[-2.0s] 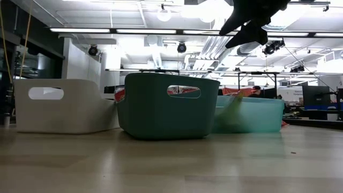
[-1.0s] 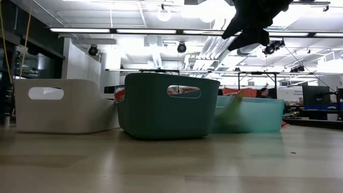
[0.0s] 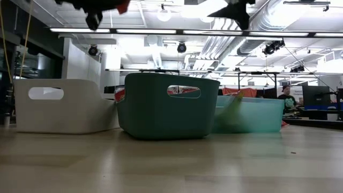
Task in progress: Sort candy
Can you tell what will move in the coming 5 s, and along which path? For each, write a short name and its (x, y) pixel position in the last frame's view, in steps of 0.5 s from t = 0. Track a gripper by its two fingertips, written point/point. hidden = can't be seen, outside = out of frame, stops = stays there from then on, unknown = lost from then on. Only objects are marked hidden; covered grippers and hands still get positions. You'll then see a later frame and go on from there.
orange candy packet: hidden hidden hidden hidden hidden hidden hidden (256, 17) (203, 2) (149, 18) hidden
robot's left gripper: (123, 4)/(123, 4) (120, 17)/(120, 17) (89, 65)/(89, 64) (114, 34)/(114, 23) (125, 24)/(128, 12) (125, 24)/(128, 12) (125, 24)/(128, 13) (130, 15)/(132, 1) outside outside outside
robot's right gripper: outside/(206, 16) outside/(203, 6) outside/(205, 12) outside/(219, 6) (335, 56)/(329, 74) outside outside outside outside (142, 0)/(142, 1) (82, 36)/(83, 37)

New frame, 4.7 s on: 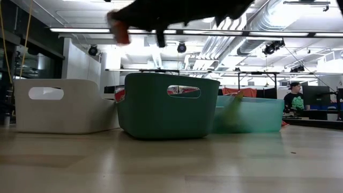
orange candy packet: (282, 124) (282, 124) (282, 124) (282, 124) (282, 124) (282, 124) (282, 124) (259, 97) (216, 37) (193, 5) (155, 16)
robot's left gripper: outside outside outside outside outside (148, 10)/outside (150, 16)/(154, 5) (137, 15)/(140, 6) (133, 10)/outside (147, 7)/outside outside
robot's right gripper: (114, 18)/(114, 19) (70, 48)/(75, 53) (102, 51)/(109, 62) (174, 36)/(174, 45) (233, 51)/(241, 57) (264, 99)/(280, 102) (269, 115)/(286, 118) (271, 109)/(272, 109) (208, 24)/(208, 24) (197, 6)/(197, 6) (151, 7)/(151, 7)

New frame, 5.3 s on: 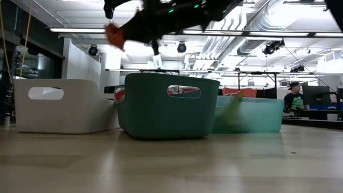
red candy packet: hidden hidden hidden hidden hidden hidden hidden hidden hidden (133, 29) (129, 2)
robot's left gripper: outside outside outside outside (137, 18)/(140, 7) (96, 74)/(103, 75) (83, 108)/(92, 111) (84, 115)/(88, 116) (110, 82)/(110, 82) (134, 18)/(134, 18) outside
robot's right gripper: (115, 34)/(115, 35) (100, 52)/(107, 61) (170, 51)/(170, 59) outside/(196, 7) outside outside/(195, 13) (195, 1)/(196, 18) (196, 4)/(196, 21) (196, 4)/(196, 20) (196, 1)/(196, 16) outside

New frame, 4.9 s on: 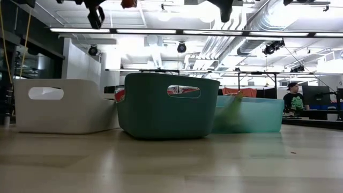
robot's left gripper: outside (95, 15)/(95, 15) (75, 76)/(75, 74) outside outside outside outside outside outside outside outside
robot's right gripper: outside outside outside outside outside/(213, 3) (245, 75)/(258, 74) (256, 116)/(271, 118) (263, 124)/(266, 124) (234, 55)/(234, 55) outside outside

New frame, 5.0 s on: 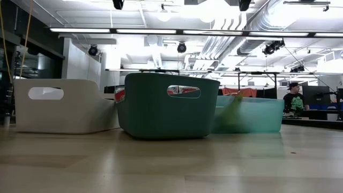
orange candy packet: hidden (142, 5) (84, 46) hidden hidden hidden hidden hidden hidden hidden hidden
robot's right gripper: outside (144, 2)/(144, 2) (88, 36)/(90, 38) (107, 43)/(115, 48) (206, 44)/(206, 53) outside outside outside outside outside (284, 28)/(283, 29)

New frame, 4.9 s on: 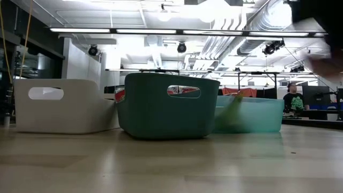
red candy packet: (327, 67) hidden hidden (170, 57) hidden hidden hidden hidden hidden hidden hidden
robot's right gripper: (335, 68)/(335, 69) outside outside (170, 14)/(171, 28) outside outside/(266, 10) outside outside outside outside outside

